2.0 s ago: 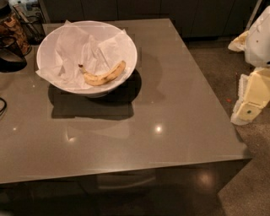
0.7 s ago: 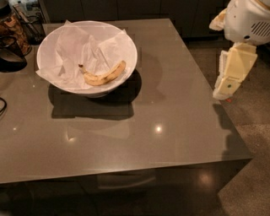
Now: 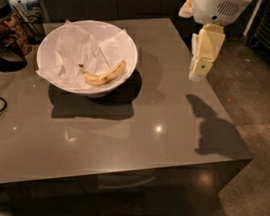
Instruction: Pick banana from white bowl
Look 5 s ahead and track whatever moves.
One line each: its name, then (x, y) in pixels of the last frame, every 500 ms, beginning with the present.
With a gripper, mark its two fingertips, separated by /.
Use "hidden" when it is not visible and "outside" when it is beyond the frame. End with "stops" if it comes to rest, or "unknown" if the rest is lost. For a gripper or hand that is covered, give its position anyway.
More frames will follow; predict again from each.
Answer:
robot gripper: (196, 79)/(194, 70) (182, 76)/(179, 67) (167, 68)/(165, 59) (147, 58)/(144, 50) (128, 51)/(125, 43) (118, 51)/(115, 43) (111, 58)/(108, 49) (109, 59)/(106, 51) (109, 63)/(106, 54) (110, 67)/(106, 57) (108, 70)/(105, 60)

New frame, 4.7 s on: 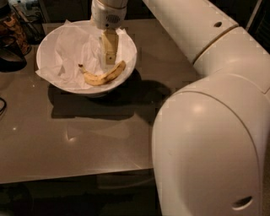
yellow banana: (103, 76) (103, 76) (103, 76) (103, 76) (103, 76) (103, 76) (101, 75) (101, 74) (104, 71) (107, 66) (107, 62)
robot gripper: (110, 68)/(106, 59) (108, 70)/(104, 61) (106, 73)/(103, 64) (110, 78)/(107, 67) (111, 82)/(108, 70) (111, 82)/(108, 70) (110, 80)/(107, 70) (109, 79)/(107, 70) (112, 77)/(108, 68) (115, 72)/(111, 62) (116, 68)/(111, 57)

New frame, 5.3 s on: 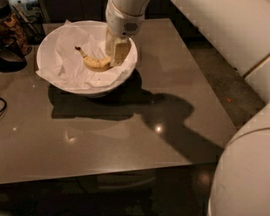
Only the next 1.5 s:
robot gripper: (115, 66)/(111, 55) (118, 67)/(113, 54) (122, 67)/(116, 53) (124, 67)/(118, 53)

